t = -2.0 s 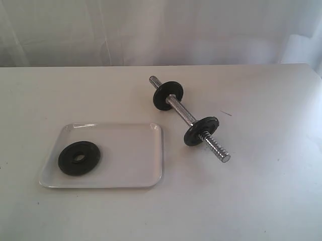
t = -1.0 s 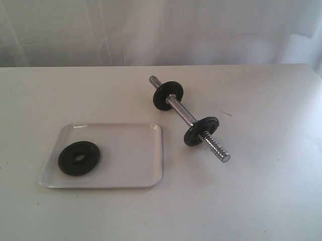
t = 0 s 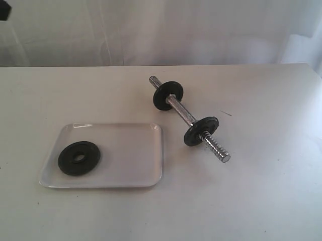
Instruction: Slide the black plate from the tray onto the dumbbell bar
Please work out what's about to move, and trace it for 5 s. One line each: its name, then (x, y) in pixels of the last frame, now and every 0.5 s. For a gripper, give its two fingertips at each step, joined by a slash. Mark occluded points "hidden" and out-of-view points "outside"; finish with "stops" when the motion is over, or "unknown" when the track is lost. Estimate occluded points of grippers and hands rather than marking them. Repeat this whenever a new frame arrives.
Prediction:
chrome dumbbell bar with plates: (186, 115) (186, 115) (186, 115) (186, 115) (190, 113) (189, 114) (187, 115) (169, 111) (124, 100) (81, 99) (66, 103)
robot's left gripper: (1, 9)/(2, 11) (108, 66)/(108, 69) (166, 95)/(159, 121) (177, 101)/(168, 123) (180, 106)/(169, 126) (190, 94)/(179, 115) (198, 111)/(191, 126) (190, 106)/(185, 118) (124, 92)/(120, 104) (88, 94)/(88, 105) (79, 100)/(80, 111)

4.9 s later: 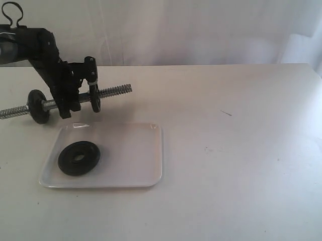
black weight plate: (79, 158) (79, 158) (79, 158) (79, 158) (79, 158) (79, 158) (79, 158) (79, 158) (94, 139) (112, 114) (137, 89)
chrome dumbbell bar with plates: (66, 102) (67, 105) (63, 105) (63, 105) (59, 105) (57, 105) stops
robot's left gripper: (79, 98)/(79, 109) (78, 103)/(79, 113) (74, 104)/(77, 113) (74, 105)/(77, 114) (71, 105)/(74, 113) (67, 106)/(70, 114) (67, 106)/(70, 114) (67, 106)/(70, 114) (67, 106)/(70, 115) (68, 106)/(71, 115) (70, 109)/(72, 118)
robot's right gripper: outside outside outside outside (222, 62)/(222, 62) (123, 133)/(152, 117) (63, 156)/(98, 133) (59, 172)/(90, 143) (64, 182)/(92, 151) (88, 135)/(119, 111) (121, 94)/(154, 82)

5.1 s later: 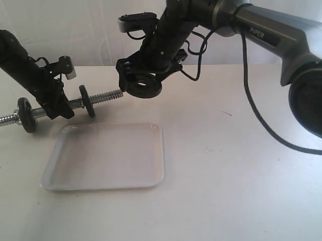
black weight plate: (142, 84) (148, 77) (146, 77) (146, 77) (147, 78) (147, 78) (147, 79) (155, 73) (147, 64) (133, 74) (127, 81)
chrome dumbbell bar with plates: (57, 108) (63, 109) (63, 109) (65, 111) (65, 112) (65, 112) (65, 112) (62, 112) stops
robot's left gripper: (71, 109)/(73, 117) (77, 110)/(80, 118) (77, 111)/(79, 119) (78, 114)/(79, 122) (84, 105)/(87, 118) (81, 109)/(83, 121) (81, 113)/(82, 122) (77, 105)/(79, 114) (78, 104)/(79, 113) (78, 105)/(79, 114) (78, 106)/(79, 115)
robot's right gripper: (122, 89)/(155, 81) (127, 79)/(160, 76) (125, 78)/(159, 76) (126, 78)/(159, 76) (126, 79)/(159, 76) (126, 79)/(159, 76) (126, 81)/(159, 78) (140, 70)/(171, 72) (127, 57)/(157, 65) (114, 65)/(143, 75) (110, 70)/(137, 85)

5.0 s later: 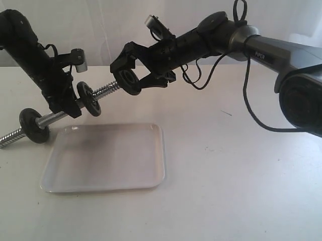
black weight plate: (127, 81) (124, 83) (124, 85) (124, 87) (124, 94) (118, 100) (117, 103) (116, 106) stops
chrome dumbbell bar with plates: (62, 112) (63, 112) (63, 113) (62, 113) (64, 115) (67, 116) (69, 116) stops
white tray: (106, 158) (106, 158) (106, 158) (106, 158) (106, 158) (106, 158) (105, 161) (104, 164) stops
robot's left gripper: (78, 106)/(79, 115) (80, 108)/(81, 117) (80, 108)/(81, 117) (79, 108)/(80, 117) (81, 111)/(82, 120) (84, 112)/(85, 121) (84, 113)/(85, 122) (88, 115)/(90, 124) (88, 115)/(90, 123) (88, 97)/(90, 109) (86, 80)/(90, 95)
robot's right gripper: (110, 70)/(137, 85) (109, 72)/(133, 92) (108, 74)/(131, 94) (107, 73)/(130, 94) (106, 83)/(132, 105) (101, 81)/(127, 103) (106, 85)/(128, 104) (134, 63)/(146, 76) (153, 68)/(153, 68) (163, 50)/(163, 50) (174, 71)/(174, 71)

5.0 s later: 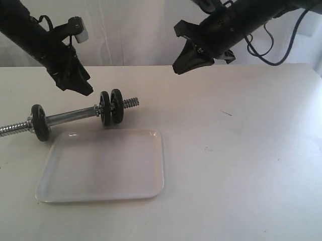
black weight plate: (117, 106) (117, 106) (117, 106) (117, 106) (117, 106) (117, 106) (118, 107) (135, 110) (143, 112) stops
chrome dumbbell bar with plates: (71, 116) (71, 116) (71, 116) (71, 116) (71, 116) (71, 116) (72, 116) (90, 113) (99, 113) stops
robot's left gripper: (86, 80)/(90, 95) (74, 68)/(75, 69) (39, 21)/(41, 21) (8, 16)/(10, 16) (48, 76)/(56, 85) (76, 106)/(78, 125) (83, 116)/(84, 127) (107, 109)/(106, 121) (113, 113)/(112, 124) (117, 93)/(117, 111) (95, 78)/(95, 79)
robot's right gripper: (174, 71)/(174, 71) (214, 77)/(215, 77) (245, 77)/(245, 77) (251, 64)/(251, 64) (238, 82)/(238, 82) (237, 83)/(237, 83) (244, 88)/(244, 88) (248, 85)/(248, 85) (248, 85)/(248, 85) (249, 81)/(249, 81) (258, 65)/(258, 65)

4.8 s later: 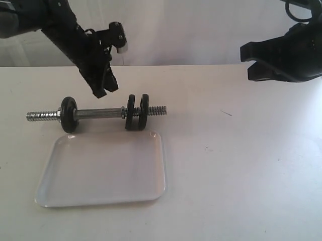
robot's left gripper: (113, 83)/(115, 89) (40, 19)/(42, 19) outside outside outside outside outside outside stops
robot's right gripper: (250, 75)/(250, 75) (273, 46)/(273, 46) outside outside outside outside outside outside outside outside outside

